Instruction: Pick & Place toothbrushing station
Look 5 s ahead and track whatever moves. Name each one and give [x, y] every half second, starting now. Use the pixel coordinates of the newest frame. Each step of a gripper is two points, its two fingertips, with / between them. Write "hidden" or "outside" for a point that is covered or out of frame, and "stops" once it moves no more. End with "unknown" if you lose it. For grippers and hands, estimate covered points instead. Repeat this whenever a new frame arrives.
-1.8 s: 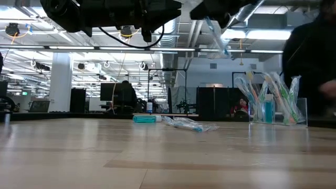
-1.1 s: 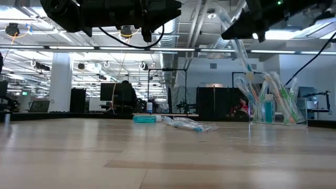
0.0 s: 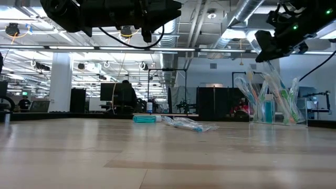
wrapped light-blue toothbrush: [268, 66] [264, 59] [265, 70] [270, 80] [275, 86] [278, 92] stops
robot's right gripper: [257, 61]/[258, 61] [252, 51]/[253, 51] [247, 60]/[248, 60] [259, 68]/[260, 68] [263, 75]/[264, 75] [263, 85]/[264, 85] [264, 87]/[264, 88] [265, 93]/[266, 93] [264, 92]/[267, 93] [261, 85]/[266, 87] [255, 57]/[260, 59]

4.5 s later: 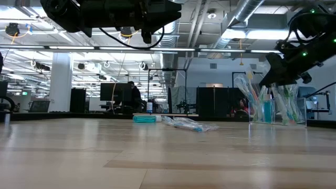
wrapped blue and white toothbrush: [183, 124] [183, 124] [183, 124] [183, 124] [183, 124] [183, 124] [183, 124] [183, 124] [183, 124] [188, 124] [194, 124]
robot's left gripper: [181, 14]/[181, 8] [181, 14]/[181, 8] [181, 20]/[181, 15] [175, 51]/[177, 48] [170, 89]/[172, 89] [167, 102]/[169, 104] [167, 109]/[168, 112] [167, 110]/[168, 112] [167, 111]/[168, 112] [165, 124]/[166, 125] [166, 126]/[167, 126]
robot's right gripper: [261, 85]/[266, 87] [255, 57]/[260, 59] [250, 42]/[252, 46] [236, 44]/[237, 48] [229, 45]/[229, 49] stops

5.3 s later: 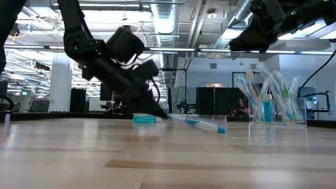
wrapped blue and white toothbrush: [197, 124] [197, 91] [200, 60] [217, 42] [227, 35] [229, 26] [226, 25] [205, 51] [212, 52] [221, 53] [237, 56]
robot's left gripper: [167, 119]/[167, 119] [171, 76]/[171, 76] [172, 46]/[172, 46] [190, 26]/[190, 26] [198, 19]/[198, 19] [201, 11]/[201, 11] [206, 22]/[206, 22] [206, 19]/[206, 19] [203, 22]/[204, 22] stops
robot's right gripper: [230, 46]/[230, 49] [225, 48]/[225, 52] [221, 33]/[220, 39] [221, 26]/[219, 34] [222, 16]/[219, 25] [221, 15]/[217, 25] [214, 12]/[210, 22] [210, 23]/[209, 23] [212, 22]/[212, 22] [223, 28]/[223, 28] [239, 34]/[239, 34]

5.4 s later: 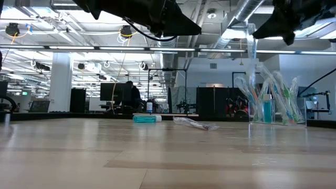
wrapped blue and white toothbrush: [252, 60] [268, 62] [279, 66] [282, 72] [284, 79] [284, 86] [284, 92] [284, 93] stops
robot's left gripper: [199, 32]/[200, 31] [199, 31]/[200, 30] [199, 31]/[200, 30] [199, 31]/[201, 29] [199, 31]/[201, 29] [199, 31]/[201, 29] [199, 31]/[201, 29] [199, 31]/[201, 29] [199, 31]/[201, 29] [198, 33]/[200, 31] [185, 63]/[186, 62]
robot's right gripper: [253, 37]/[253, 37] [270, 36]/[270, 36] [279, 44]/[279, 44] [280, 51]/[280, 51] [281, 58]/[281, 58] [281, 71]/[281, 71] [279, 75]/[280, 76] [279, 76]/[283, 77] [278, 68]/[283, 69] [274, 54]/[279, 56] [261, 41]/[264, 45]

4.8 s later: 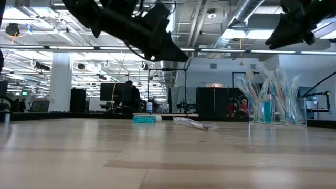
wrapped purple toothbrush: [196, 124] [196, 124] [196, 124] [196, 124] [195, 124] [195, 124] [195, 124] [195, 124] [198, 125] [207, 126] [211, 127]
robot's left gripper: [187, 58]/[188, 57] [187, 80]/[189, 80] [192, 94]/[195, 97] [189, 103]/[192, 103] [187, 119]/[189, 119] [175, 108]/[177, 107] [168, 110]/[169, 114] [169, 119]/[169, 124] [173, 121]/[173, 124] [175, 122]/[175, 122] [178, 121]/[178, 121]
robot's right gripper: [267, 46]/[270, 49] [252, 43]/[254, 46] [247, 45]/[249, 48] stops

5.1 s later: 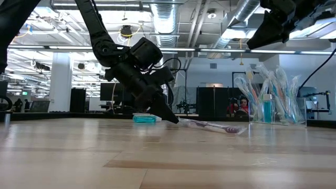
wrapped purple toothbrush: [212, 127] [211, 127] [212, 127] [215, 127] [216, 128] [216, 121] [210, 97] [193, 80] stops
robot's left gripper: [178, 121]/[178, 121] [178, 120]/[178, 121] [180, 118]/[180, 118] [181, 122]/[181, 123] [183, 120]/[183, 121] [183, 120]/[183, 120] [191, 62]/[191, 62] [191, 39]/[191, 39] [192, 36]/[192, 36] stops
robot's right gripper: [248, 45]/[249, 48] [248, 46]/[249, 49] [248, 46]/[249, 48] [248, 46]/[250, 49] [248, 46]/[250, 49] [248, 46]/[250, 49] [247, 43]/[248, 46] [233, 31]/[233, 36] [214, 39]/[214, 42] [201, 44]/[201, 48] [196, 43]/[197, 47]

